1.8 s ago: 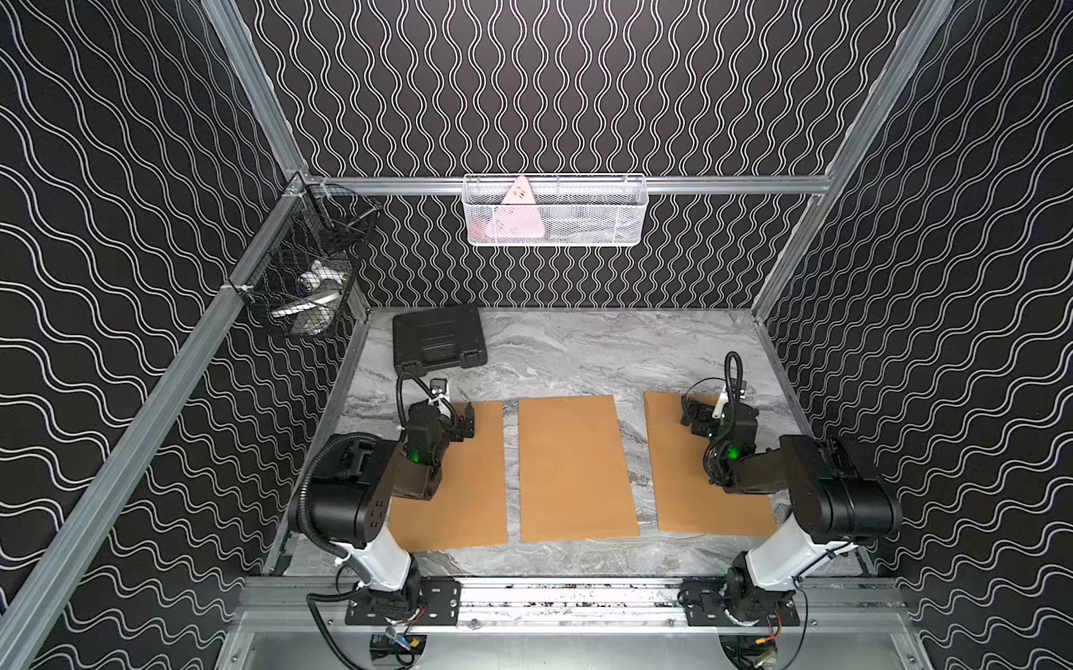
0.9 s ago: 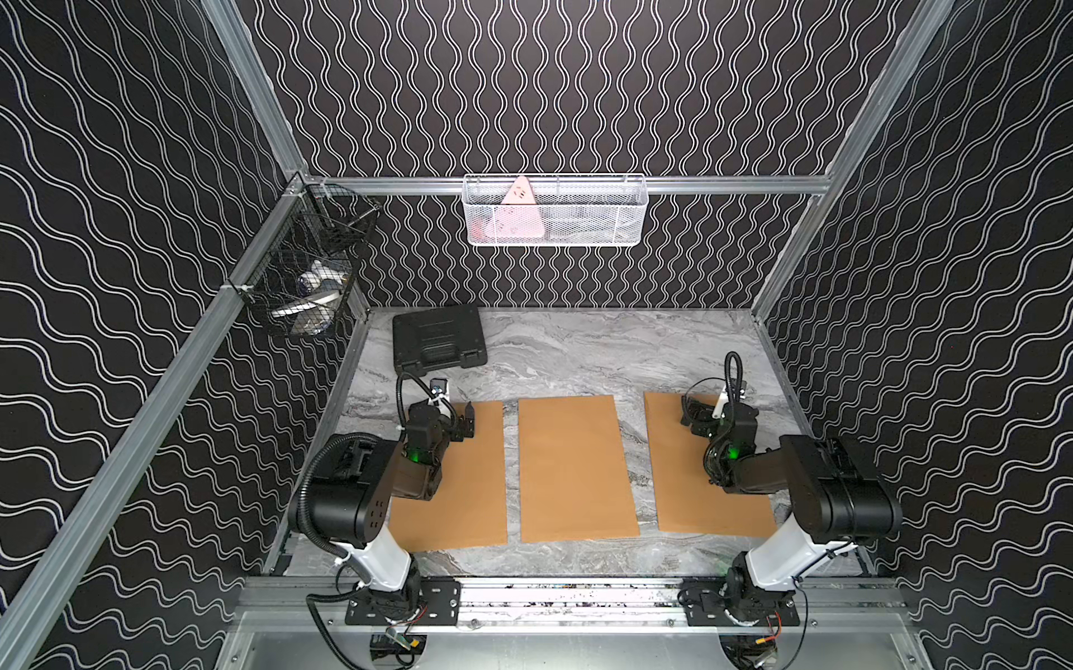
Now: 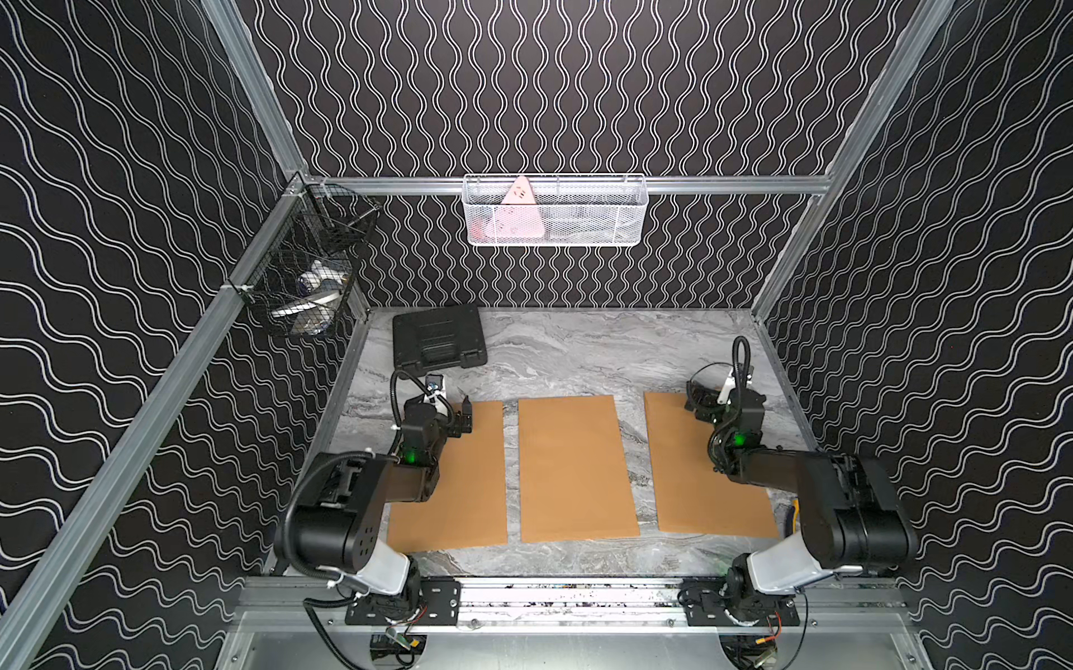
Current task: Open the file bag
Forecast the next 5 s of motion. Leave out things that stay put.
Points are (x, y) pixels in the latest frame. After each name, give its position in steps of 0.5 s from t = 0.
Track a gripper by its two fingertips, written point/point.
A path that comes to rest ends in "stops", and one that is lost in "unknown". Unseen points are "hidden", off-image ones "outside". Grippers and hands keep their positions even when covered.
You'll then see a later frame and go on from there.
robot's left gripper: (426, 395)/(466, 398) (426, 391)/(465, 381) (454, 400)/(495, 395) (478, 416)/(517, 413) (508, 409)/(535, 408) (529, 405)/(532, 405) (527, 411)/(528, 411) stops
robot's right gripper: (696, 383)/(735, 393) (703, 377)/(737, 400) (664, 412)/(702, 432) (626, 457)/(665, 475) (619, 490)/(657, 511) (617, 506)/(654, 527) (615, 516)/(649, 540) (616, 515)/(646, 544) (608, 500)/(630, 530) (604, 494)/(629, 520) (591, 483)/(617, 505)

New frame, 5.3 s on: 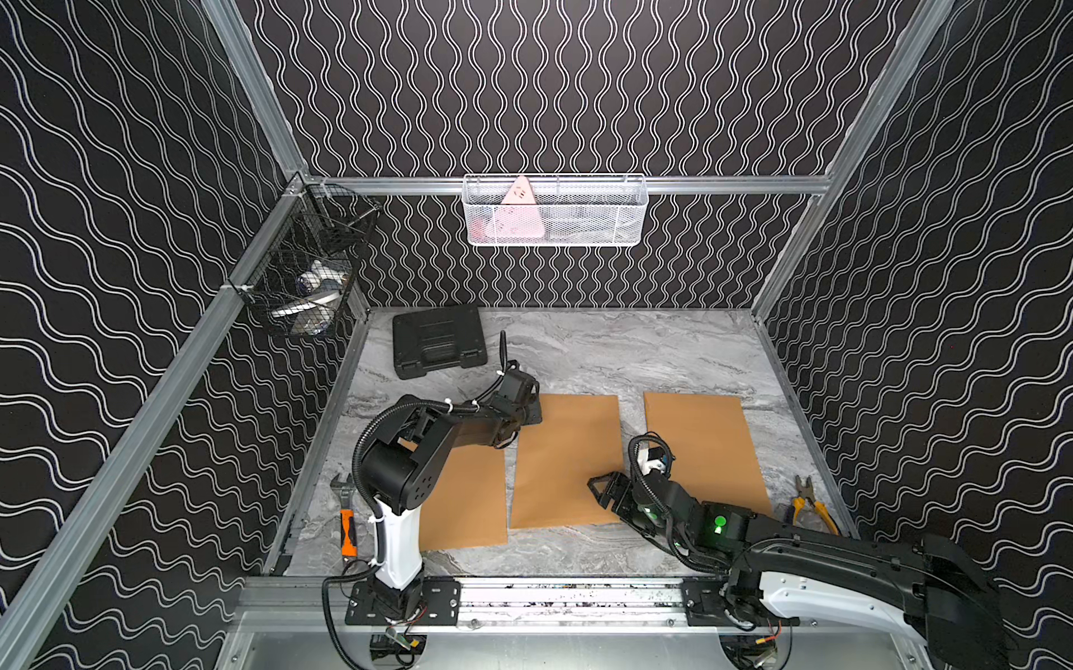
brown paper file bag: (567, 459) (568, 461) (565, 453) (568, 434) (586, 431) (587, 435) (580, 432) (588, 425) (587, 412) (586, 398) (580, 385)
robot's left gripper: (529, 411)/(530, 411) (532, 409)/(533, 409) (531, 399)/(554, 395) (539, 356)/(578, 350) (566, 345)/(605, 345) (579, 353)/(610, 353) (581, 353)/(611, 354) (579, 345)/(613, 346) (590, 346)/(604, 346) (594, 345)/(596, 345) (581, 318)/(582, 318)
robot's right gripper: (590, 483)/(615, 501) (608, 494)/(611, 496) (607, 484)/(608, 485) (607, 460)/(607, 460) (609, 444)/(610, 444) (606, 445)/(607, 445) (602, 441)/(603, 441) (600, 439)/(601, 439) (600, 435)/(600, 435) (590, 441)/(609, 435) (584, 462)/(611, 452)

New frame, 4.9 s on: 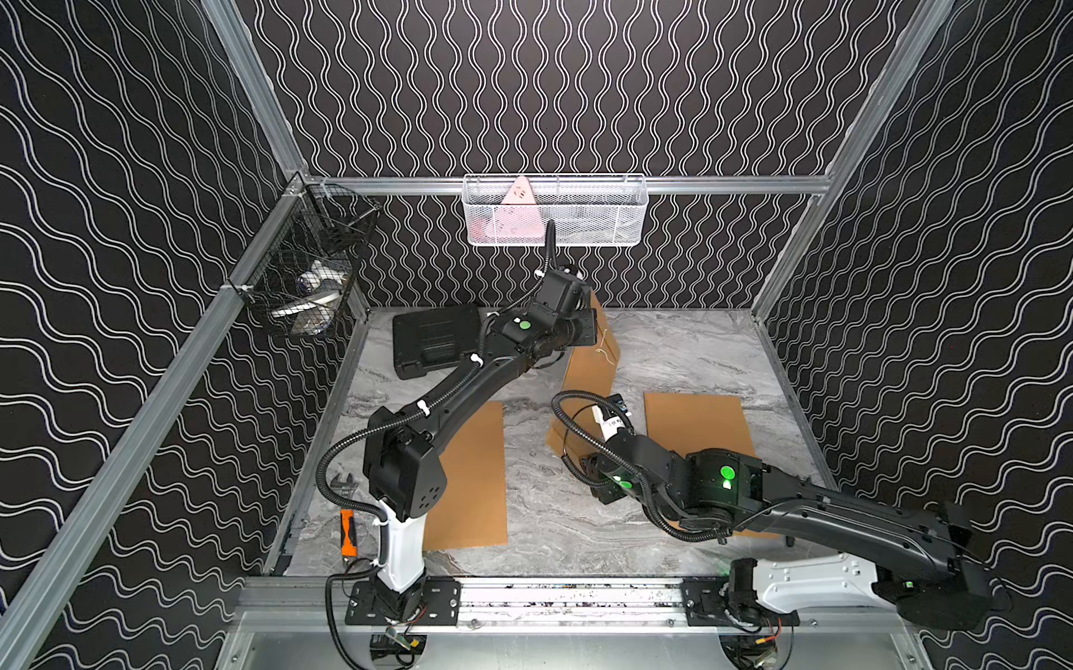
brown paper file bag: (585, 387) (560, 377) (548, 374) (553, 363) (563, 367) (572, 374) (578, 377) (582, 374) (582, 375) (575, 368) (543, 347)
robot's left gripper: (587, 323)/(588, 323) (570, 320)/(571, 320) (545, 326)/(546, 326) (530, 320)/(530, 320) (532, 325)/(532, 325) (541, 326)/(541, 326) (542, 322)/(542, 322) (546, 322)/(550, 325) (551, 321)/(551, 321) (542, 318)/(542, 318) (534, 314)/(534, 315)
robot's right gripper: (582, 460)/(608, 450) (595, 448)/(626, 440) (627, 378)/(652, 383) (634, 347)/(649, 354) (619, 333)/(627, 336) (615, 328)/(619, 328) (619, 331)/(619, 331) (624, 329)/(624, 329) (622, 331)/(622, 331) (628, 338)/(634, 334) (607, 363)/(618, 360)

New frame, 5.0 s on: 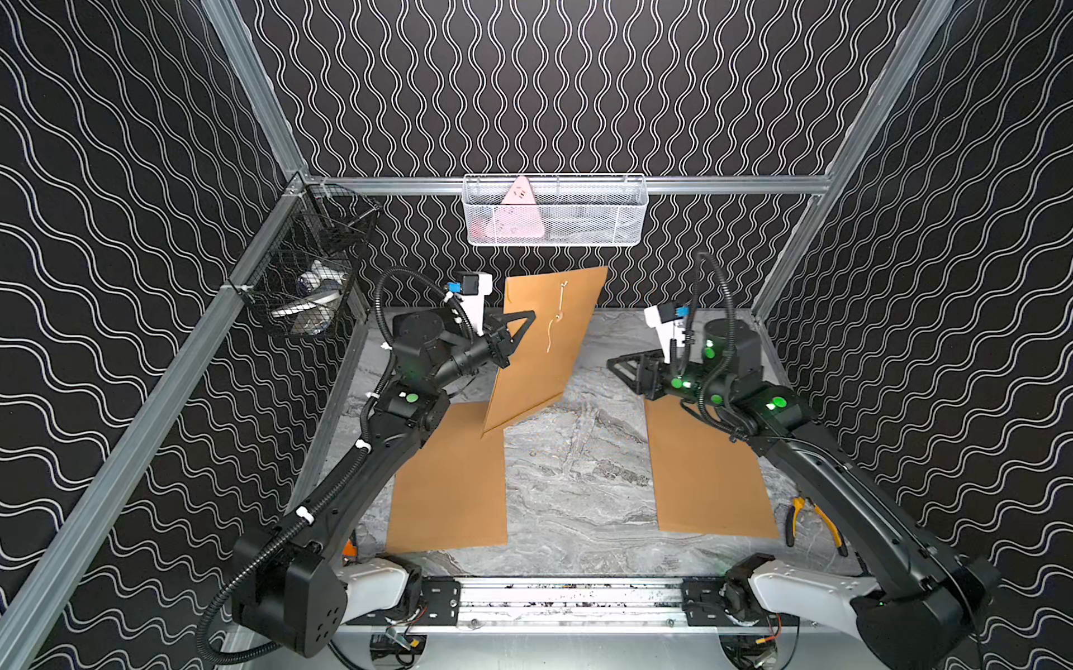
brown paper file bag: (543, 347) (557, 362) (556, 359) (555, 356) (557, 355) (560, 358) (562, 362) (562, 370) stops
robot's left gripper: (534, 314)/(534, 315) (549, 325)/(549, 325) (551, 322)/(552, 323) (552, 323)/(552, 323) (550, 321)/(551, 321) (548, 324)/(549, 324) (548, 326)/(549, 326) (550, 335)/(550, 335) stops
robot's right gripper: (607, 363)/(618, 360) (562, 366)/(572, 361) (555, 361)/(563, 356) (556, 356)/(558, 355) (561, 361)/(562, 361) (575, 354)/(576, 354) (597, 341)/(597, 341) (601, 321)/(602, 321) (594, 317)/(595, 317) (572, 318)/(572, 318) (561, 329)/(561, 329)

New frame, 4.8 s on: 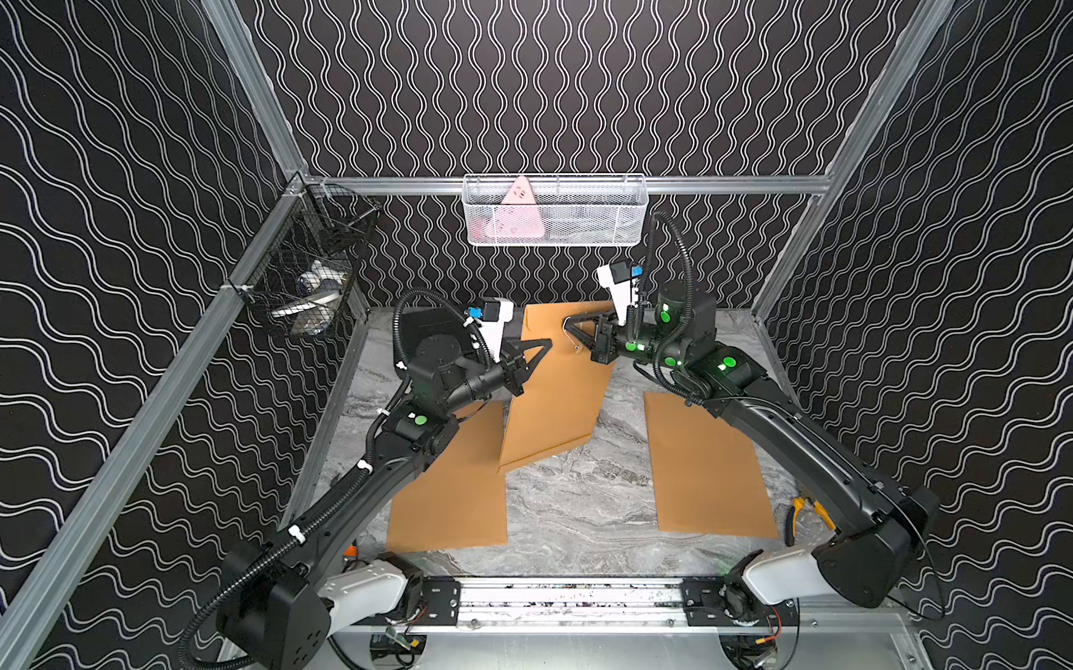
brown paper file bag: (562, 382) (558, 372) (557, 360) (555, 353) (554, 349) (553, 351) (555, 362) (556, 374) (557, 384) stops
robot's left gripper: (550, 342)/(550, 342) (545, 331)/(545, 332) (541, 322)/(542, 322) (538, 316)/(539, 316) (536, 314)/(537, 314) (535, 317)/(535, 317) (536, 326)/(536, 326) (539, 338)/(540, 339) (543, 349)/(543, 350) stops
robot's right gripper: (564, 323)/(564, 323) (559, 343)/(559, 343) (560, 364)/(560, 364) (560, 376)/(561, 376) (569, 377)/(569, 376) (587, 366)/(588, 366) (603, 338)/(603, 338) (604, 323)/(605, 323) (601, 311)/(601, 311) (585, 304)/(586, 304) (557, 311)/(557, 311)

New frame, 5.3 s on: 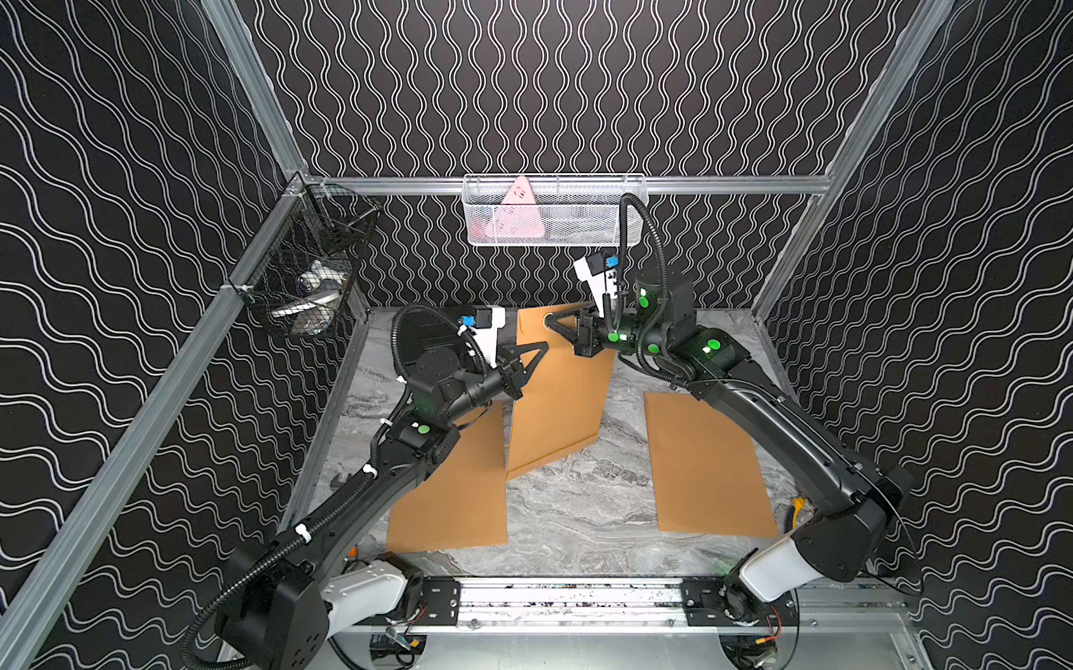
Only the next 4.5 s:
brown paper file bag: (558, 387) (558, 374) (558, 360) (557, 349) (555, 343) (552, 344) (550, 347) (549, 351) (554, 347) (562, 347)
robot's left gripper: (546, 345)/(547, 345) (541, 333)/(541, 333) (540, 322)/(541, 322) (538, 313)/(539, 313) (535, 307)/(535, 307) (532, 307)/(532, 307) (529, 310)/(530, 310) (528, 319)/(528, 320) (535, 320)/(535, 320) (546, 322)/(547, 322)
robot's right gripper: (547, 321)/(547, 320) (547, 340)/(547, 340) (546, 363)/(546, 363) (547, 377)/(547, 377) (550, 383)/(551, 383) (562, 378)/(563, 378) (590, 365)/(591, 365) (600, 343)/(600, 343) (614, 351)/(615, 351) (635, 374)/(652, 376)

